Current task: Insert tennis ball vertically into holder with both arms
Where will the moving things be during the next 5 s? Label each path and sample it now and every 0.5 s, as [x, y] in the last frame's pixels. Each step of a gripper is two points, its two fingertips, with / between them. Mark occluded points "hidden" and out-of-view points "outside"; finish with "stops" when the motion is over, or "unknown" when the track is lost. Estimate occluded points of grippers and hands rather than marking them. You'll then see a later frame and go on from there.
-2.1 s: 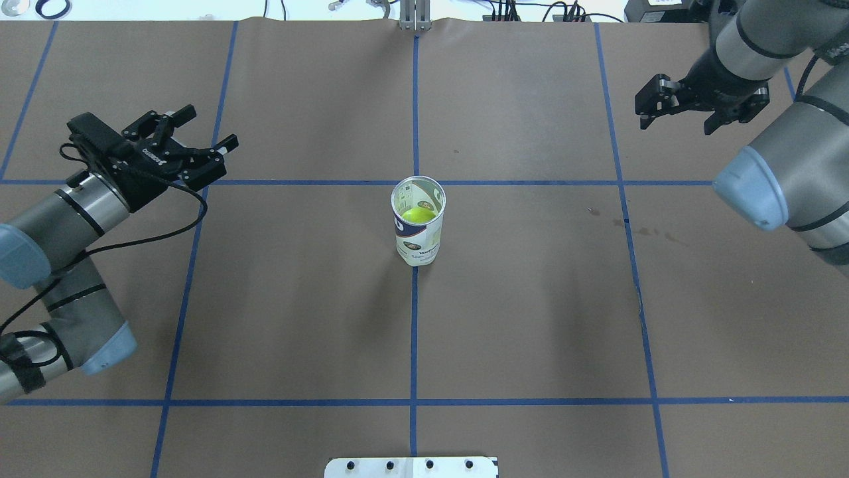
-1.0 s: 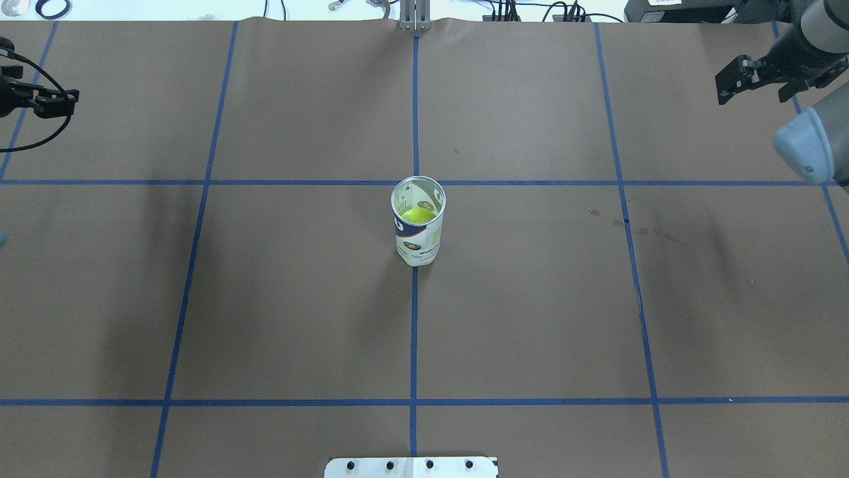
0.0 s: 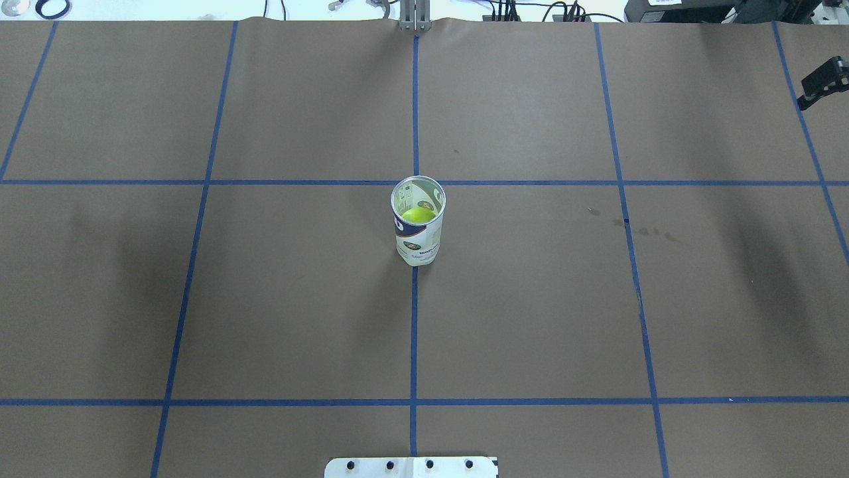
robot's right gripper: [801, 107]/outside [839, 119]/outside outside outside outside outside outside outside outside outside outside

